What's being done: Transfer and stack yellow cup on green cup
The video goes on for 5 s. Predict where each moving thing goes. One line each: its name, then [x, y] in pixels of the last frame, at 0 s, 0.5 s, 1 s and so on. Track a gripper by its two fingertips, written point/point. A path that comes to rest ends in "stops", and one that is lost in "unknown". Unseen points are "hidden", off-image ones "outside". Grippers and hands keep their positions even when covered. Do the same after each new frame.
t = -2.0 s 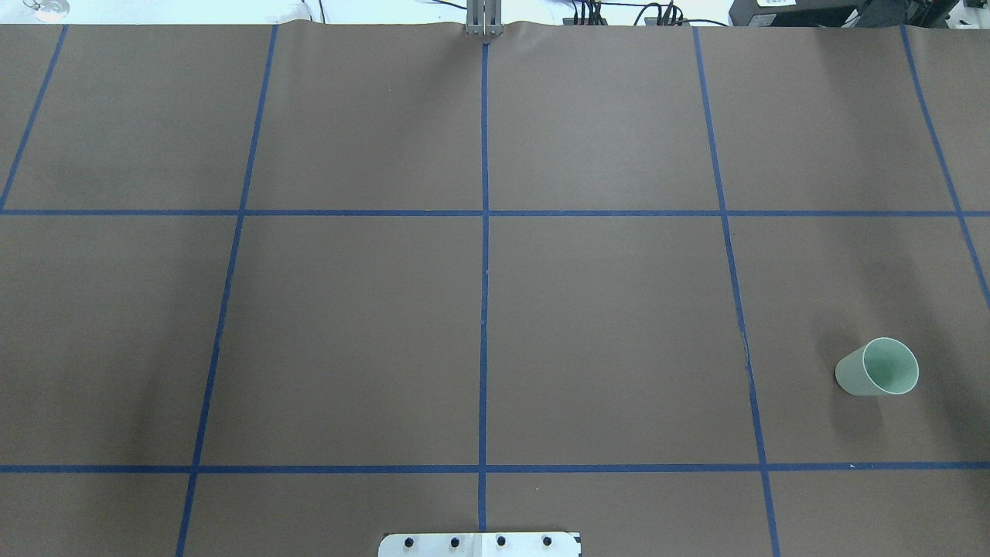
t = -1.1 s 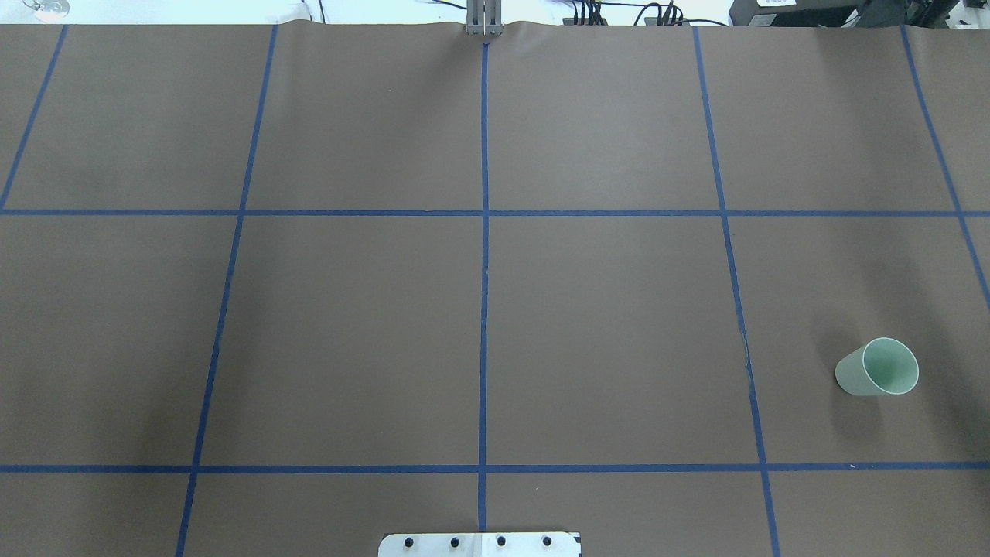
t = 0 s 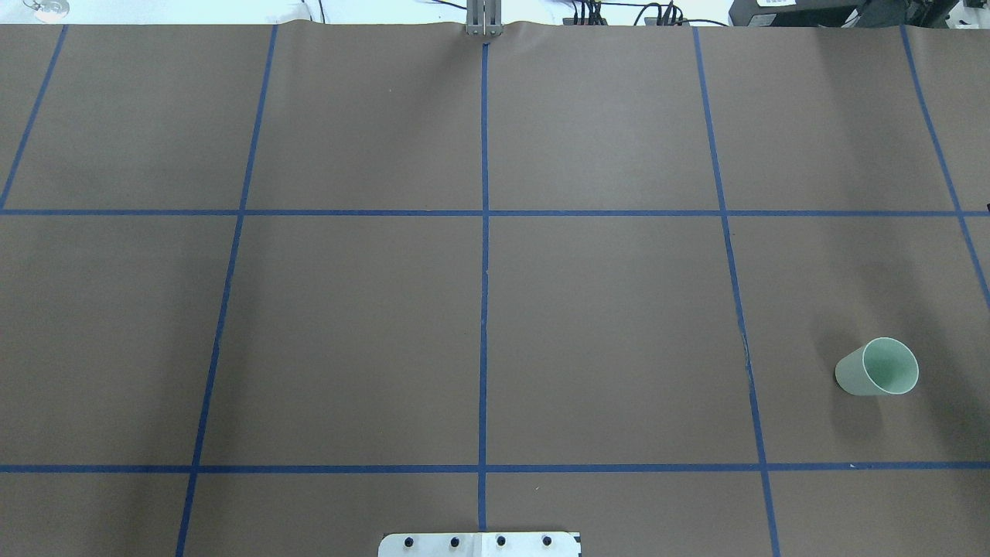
robot's right gripper: outside [985, 217]/outside [980, 221]/outside [946, 221]/outside [911, 226]/[962, 216] [891, 229]/[941, 218] stops

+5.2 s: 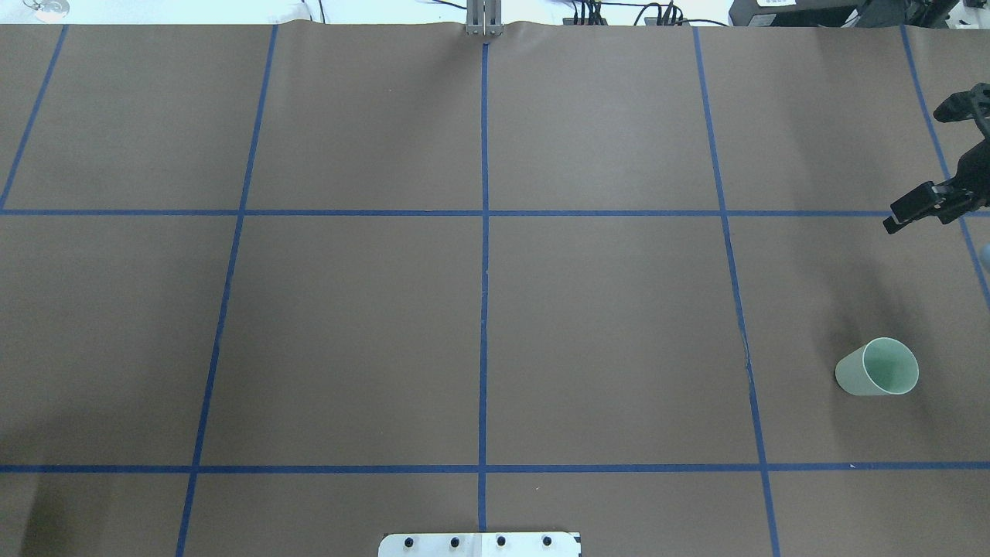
yellow cup: hidden hidden hidden hidden hidden hidden hidden [209, 113] [360, 154] [459, 198] [495, 227]
robot's left gripper: outside outside outside outside outside outside outside/[37, 131] [209, 121]/[248, 111] [358, 165]/[396, 173] [454, 196]/[486, 220] [501, 232]/[529, 262]
robot's right gripper: [889, 229]/[939, 219] [889, 229]/[939, 219] [888, 229]/[937, 221] [886, 229]/[935, 221] [883, 226]/[932, 217] [880, 222]/[929, 213] [876, 216]/[925, 207] [844, 177]/[894, 171] [760, 126]/[813, 128] [676, 141]/[728, 144] [601, 173]/[652, 176]

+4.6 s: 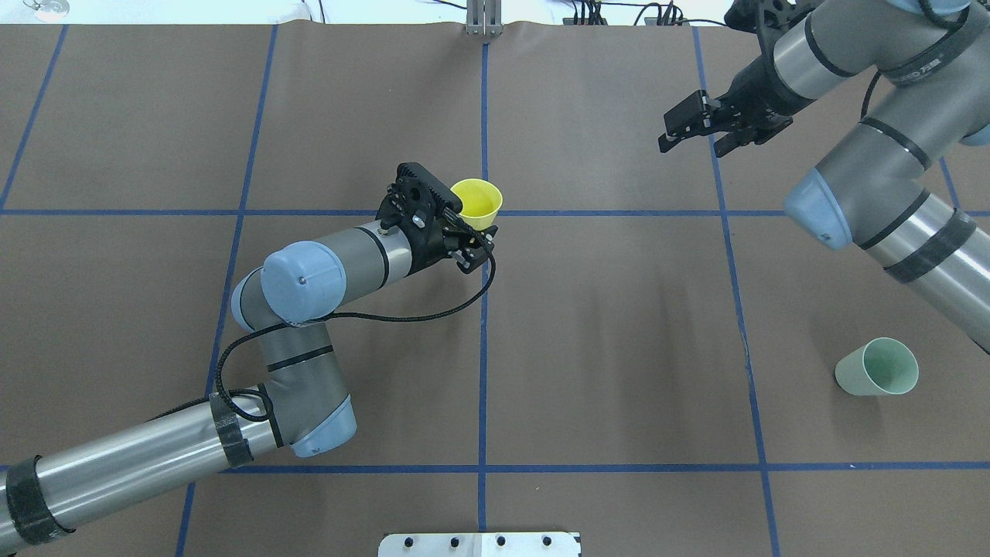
yellow cup: [476, 207] [500, 233] [521, 256] [518, 265] [522, 271] [524, 273] [526, 275] [527, 275] [527, 274] [542, 272] [566, 269]
robot's left gripper: [466, 205]/[497, 232] [508, 238]/[535, 270] [517, 252]/[543, 285] [515, 261]/[541, 295] [519, 266]/[545, 299] [521, 268]/[547, 301] [523, 270]/[549, 304] [525, 270]/[551, 304] [525, 270]/[551, 304] [522, 265]/[559, 311] [522, 267]/[559, 313]
robot's right gripper: [660, 149]/[711, 153] [586, 180]/[637, 182] [548, 207]/[598, 206] [536, 231]/[586, 228] [530, 252]/[576, 251] [532, 262]/[569, 262] [534, 267]/[564, 267] [534, 271]/[560, 270] [541, 273]/[551, 273] [546, 274]/[548, 274] [567, 273]/[569, 273]

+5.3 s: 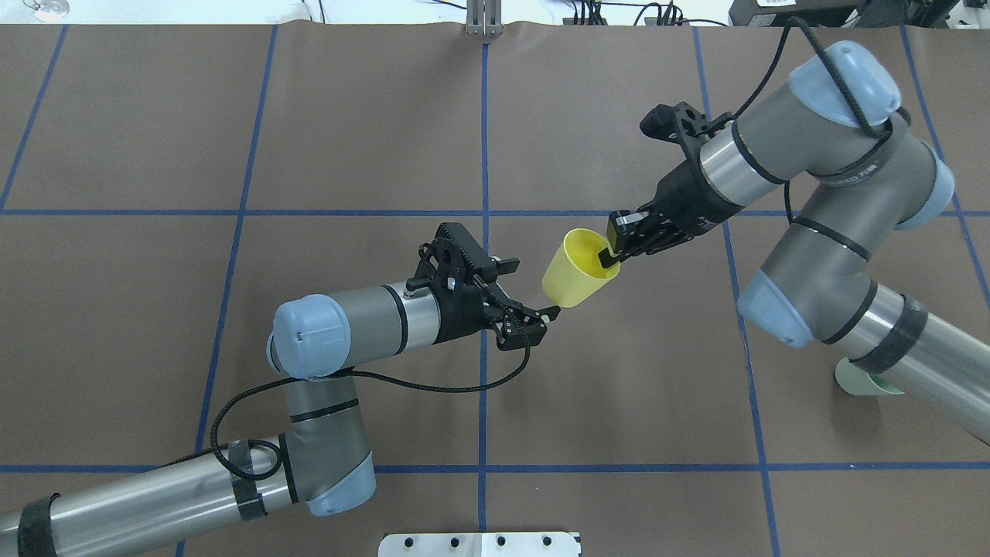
yellow cup: [580, 268] [718, 214] [857, 218] [926, 260] [931, 296] [935, 333] [934, 350] [927, 354] [919, 353] [888, 365] [888, 365]
robot's left gripper: [521, 267]/[558, 312] [503, 250]/[545, 290] [459, 201]/[506, 233] [402, 161]/[452, 179] [360, 139]/[411, 152] [354, 138]/[404, 152] [354, 139]/[404, 152] [354, 138]/[404, 152] [354, 138]/[404, 152] [354, 138]/[404, 151] [338, 129]/[388, 141]
robot's right gripper: [600, 263]/[602, 263] [745, 210]/[747, 211] [893, 213]/[895, 213] [967, 265]/[969, 266] [961, 318]/[964, 318] [971, 345]/[974, 346] [966, 352]/[968, 352] [959, 356]/[962, 356] [949, 353]/[952, 353] [941, 355]/[951, 356] [927, 323]/[976, 328]

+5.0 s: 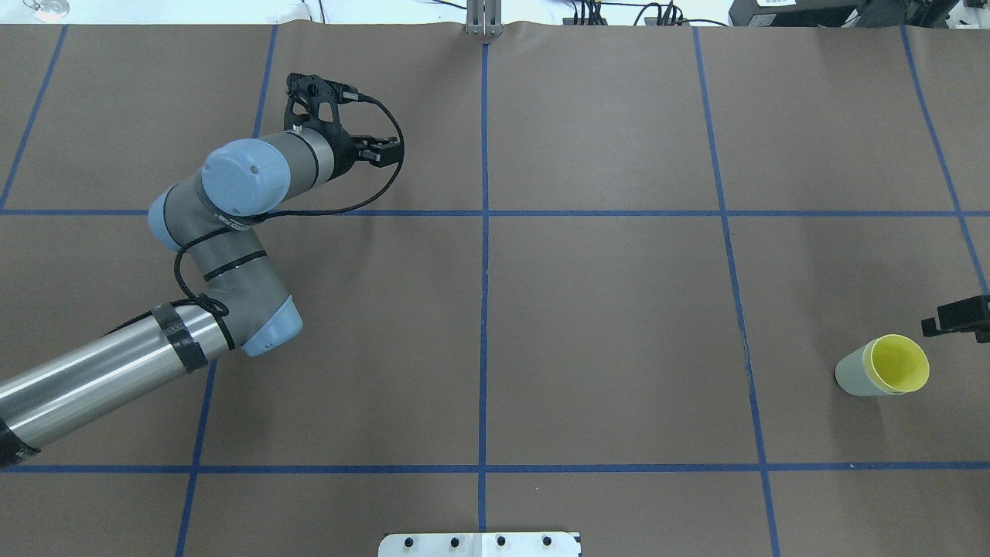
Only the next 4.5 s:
robot's left gripper: [336, 129]/[386, 140] [236, 106]/[293, 114] [63, 119]/[120, 131] outside outside outside outside outside outside outside
robot's right gripper: [926, 319]/[976, 325] [898, 234]/[955, 241] [911, 158]/[974, 159] [929, 141]/outside [945, 148]/outside [973, 174]/outside outside outside stops

